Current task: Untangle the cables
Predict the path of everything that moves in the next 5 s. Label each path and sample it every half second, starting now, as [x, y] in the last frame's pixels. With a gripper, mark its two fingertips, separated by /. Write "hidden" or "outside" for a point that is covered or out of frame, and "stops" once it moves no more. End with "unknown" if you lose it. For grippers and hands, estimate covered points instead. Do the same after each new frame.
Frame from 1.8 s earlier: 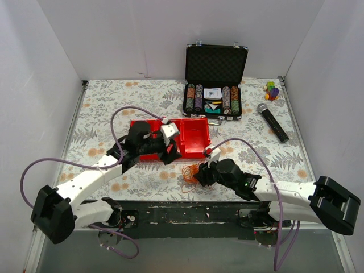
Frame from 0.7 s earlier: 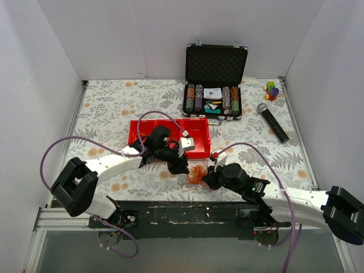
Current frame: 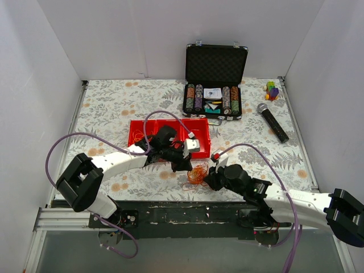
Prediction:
tangled orange cable bundle: [197, 175] [201, 172] [201, 170] [189, 155] [170, 134] [196, 153] [186, 162] [188, 161] [190, 167] [197, 181] [200, 188]
thin red-orange cable: [196, 176] [197, 170] [196, 151] [186, 125] [174, 112] [192, 120] [191, 139] [192, 138] [192, 131] [190, 121] [182, 102]
thin red-orange cable: [197, 174] [201, 172] [201, 170] [189, 154] [170, 133] [196, 152] [186, 161] [188, 160] [190, 166] [197, 182] [200, 188]
robot's left gripper: [192, 169]/[192, 170] [198, 138]/[198, 139] [193, 109]/[193, 111] [173, 45]/[174, 47] [184, 68]/[186, 70] [185, 63]/[186, 65] [196, 93]/[197, 95] [197, 93]/[197, 95] [194, 80]/[195, 82] [186, 57]/[187, 59] [159, 5]/[161, 7]
robot's right gripper: [203, 178]/[205, 177] [204, 180]/[206, 179] [204, 180]/[206, 178] [205, 180]/[207, 179] [200, 168]/[206, 163] [197, 159]/[205, 153] [194, 158]/[202, 150] [185, 156]/[194, 146] [180, 157]/[183, 153] [188, 174]/[193, 169] [188, 176]/[195, 170]

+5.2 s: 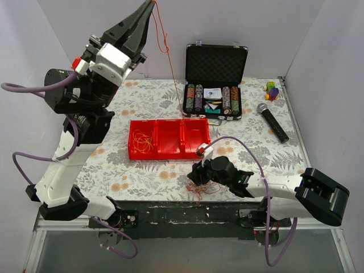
tangled orange cable bundle: [200, 188] [197, 183] [198, 185] [201, 186] [201, 185] [201, 184] [201, 184] [201, 184] [199, 182] [196, 177] [193, 173]
thin red-orange cable: [177, 94] [168, 92] [169, 140] [171, 182] [171, 188] [171, 193] [171, 194] [171, 194] [173, 190] [177, 183] [180, 177]
thin red-orange cable: [200, 188] [197, 184] [198, 185] [201, 187] [201, 185] [201, 185] [201, 185] [201, 185] [199, 182] [196, 178] [193, 174]
robot's left gripper: outside outside [141, 50]/[143, 51] [180, 143]/[181, 145] [185, 168]/[185, 172] [187, 173]/[187, 187] [189, 172]/[190, 187] [191, 174]/[192, 184] [189, 176]/[189, 177] [193, 156]/[193, 157] [191, 157]/[191, 158]
robot's right gripper: [188, 175]/[194, 169] [185, 172]/[192, 166] [194, 177]/[199, 172] [196, 176]/[203, 168] [201, 176]/[209, 171] [203, 177]/[210, 171] [203, 176]/[211, 171] [203, 176]/[211, 170] [203, 175]/[211, 170] [202, 178]/[210, 172] [200, 177]/[206, 172]

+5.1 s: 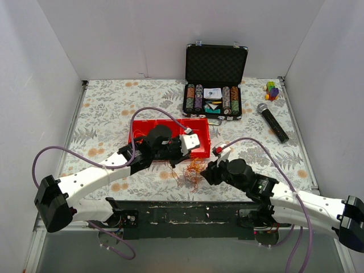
tangled orange cable bundle: [192, 172] [188, 173] [185, 174] [184, 169] [181, 173] [187, 174] [196, 174] [204, 173] [204, 173] [202, 172] [199, 172]
thin red-orange cable: [181, 175] [180, 175] [178, 176] [177, 171] [172, 148] [170, 155] [168, 172] [166, 188] [162, 186] [165, 183] [174, 180]
thin red-orange cable: [192, 173] [188, 174] [185, 174] [184, 169] [181, 172] [187, 173] [196, 173] [204, 173] [204, 173] [201, 172] [198, 172]
robot's left gripper: [191, 157]/[191, 158] [191, 159]/[191, 160] [190, 160]/[190, 162] [189, 151]/[189, 152] [188, 103]/[189, 105] [186, 94]/[187, 96] [189, 140]/[190, 142] [187, 169]/[188, 180] [195, 169]/[197, 181] [191, 168]/[191, 169] [185, 163]/[185, 164]
robot's right gripper: [200, 172]/[205, 168] [196, 168]/[202, 163] [190, 166]/[192, 164] [194, 172]/[194, 172] [198, 175]/[198, 175] [205, 170]/[205, 170] [209, 154]/[209, 154] [211, 160]/[211, 160] [212, 162]/[212, 162] [214, 164]/[214, 164] [216, 170]/[220, 168]

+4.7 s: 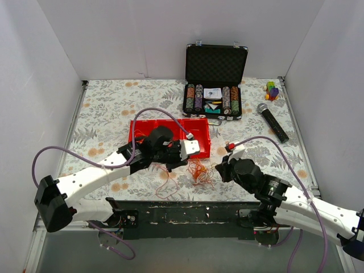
tangled orange cable bundle: [200, 172] [198, 172] [197, 173] [194, 174] [191, 175] [192, 176] [194, 177] [198, 177] [200, 177] stops
thin red-orange cable: [168, 181] [176, 179] [177, 179] [178, 179] [180, 168] [185, 124] [185, 124] [178, 123] [175, 124] [173, 127] [173, 127]
thin red-orange cable: [199, 171] [198, 172] [197, 172] [194, 174] [191, 175] [191, 176] [194, 176] [198, 176] [200, 176] stops
robot's left gripper: [187, 163]/[188, 164] [185, 163]/[185, 164] [186, 164]/[186, 165] [187, 160]/[188, 161] [190, 149]/[190, 151] [184, 90]/[185, 91] [179, 91]/[180, 92] [176, 104]/[177, 105] [172, 99]/[173, 100] [175, 107]/[176, 108] [180, 108]/[181, 109]
robot's right gripper: [216, 166]/[216, 166] [211, 169]/[221, 165] [196, 168]/[205, 161] [190, 166]/[194, 162] [190, 172]/[191, 172] [192, 175]/[193, 174] [196, 175]/[197, 174] [203, 177]/[204, 176] [204, 177]/[205, 176] stops

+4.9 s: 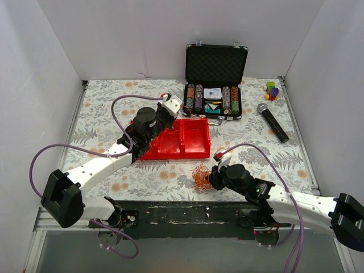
thin red-orange cable: [173, 127] [169, 125] [166, 133] [166, 138] [167, 140] stops
robot's left gripper: [179, 108]/[180, 108] [172, 104]/[173, 105] [168, 119]/[168, 120] [164, 125]/[165, 125] [159, 127]/[160, 127] [172, 132]/[172, 133] [172, 131]/[178, 139] [172, 120]/[181, 134] [191, 151]/[194, 166] [201, 164]/[202, 177] [206, 166]/[207, 172]

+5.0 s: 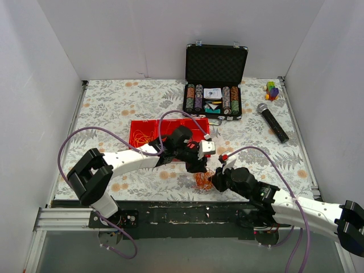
tangled orange cable bundle: [204, 179] [204, 178] [203, 172] [201, 167] [198, 165] [198, 170] [197, 172] [200, 174] [201, 175] stops
thin red-orange cable: [204, 177] [203, 176] [201, 168] [201, 161] [201, 155] [200, 159] [204, 139] [210, 107] [201, 101] [191, 112] [184, 109]
robot's left gripper: [206, 166]/[207, 172] [205, 166]/[205, 167] [204, 143]/[204, 144] [207, 127]/[207, 128] [207, 132]/[207, 133] [208, 132]/[208, 133] [212, 113]/[212, 114] [215, 78]/[215, 80] [201, 58]/[202, 60] [189, 101]/[190, 102] [173, 100]/[173, 101]
robot's right gripper: [209, 178]/[210, 177] [209, 178]/[209, 177] [209, 179]/[210, 178] [210, 179]/[210, 178] [204, 164]/[211, 160] [194, 157]/[201, 151] [197, 166]/[203, 162] [204, 174]/[210, 170] [207, 175]/[213, 172] [209, 175]/[215, 172] [210, 175]/[215, 172]

